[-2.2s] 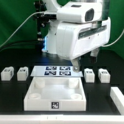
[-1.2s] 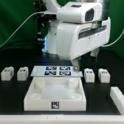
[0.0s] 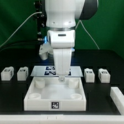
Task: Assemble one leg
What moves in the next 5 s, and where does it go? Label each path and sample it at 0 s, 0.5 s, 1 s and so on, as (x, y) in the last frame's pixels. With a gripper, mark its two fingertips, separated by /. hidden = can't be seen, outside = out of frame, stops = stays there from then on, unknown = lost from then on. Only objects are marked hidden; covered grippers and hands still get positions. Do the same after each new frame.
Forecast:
white square tabletop: (56, 93) (56, 93) (56, 95) (56, 97) (63, 99) (79, 103) (87, 103) (90, 103) stops
gripper: (61, 81)/(60, 72) (56, 88)/(56, 79) (56, 84)/(56, 83) (56, 84)/(56, 83) (61, 85)/(61, 84) (74, 90)/(74, 89) (84, 90)/(84, 89) (84, 91)/(84, 89) (84, 95)/(82, 86) (84, 96)/(82, 85) (84, 90)/(85, 81)

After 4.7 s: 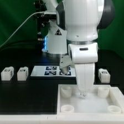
gripper: (84, 96)/(82, 85) (89, 83)/(93, 75) (95, 76)/(108, 70) (101, 75)/(120, 72) (100, 74)/(119, 72) (103, 73)/(122, 71) (102, 72)/(120, 71) (101, 75)/(118, 73) (99, 76)/(117, 75) (104, 76)/(112, 75) (104, 76)/(112, 75)

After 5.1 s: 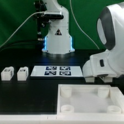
white table leg with tags: (106, 75) (100, 60) (102, 55) (106, 52) (97, 58) (109, 77) (119, 91) (118, 92) (117, 93) (116, 91) (113, 87)
gripper: (104, 76)/(112, 75) (99, 59)/(107, 57) (99, 49)/(109, 48) (100, 40)/(112, 38) (91, 43)/(104, 42) (102, 64)/(115, 62) (112, 76)/outside (112, 79)/outside (110, 80)/(122, 78) (108, 79)/(119, 77) (105, 71)/(117, 70)

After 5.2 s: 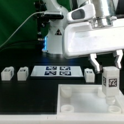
white table leg with tags: (111, 85) (114, 89) (115, 95) (116, 99) (116, 99) stops
gripper: (103, 72)/(114, 70) (105, 75)/(117, 73) (106, 83)/(118, 81) (109, 87)/(121, 85) (107, 88)/outside (103, 88)/outside (103, 89)/outside (103, 87)/outside (106, 85)/outside (104, 91)/outside (110, 90)/(123, 87)

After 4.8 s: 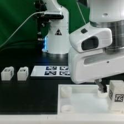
gripper: (107, 91)/outside (110, 90)/(123, 87) (110, 88)/(122, 89) (118, 86)/(123, 91) (123, 87)/outside (110, 88)/outside (101, 93)/outside (110, 92)/(123, 94) (113, 92)/(119, 96) (116, 92)/(119, 97) (107, 90)/outside

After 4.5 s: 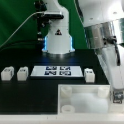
gripper: (116, 92)/(119, 97) (107, 90)/outside (106, 91)/outside (111, 91)/outside (113, 90)/outside (117, 90)/(122, 95) (111, 88)/outside (105, 91)/outside (106, 95)/outside (111, 93)/outside (110, 92)/(119, 97)

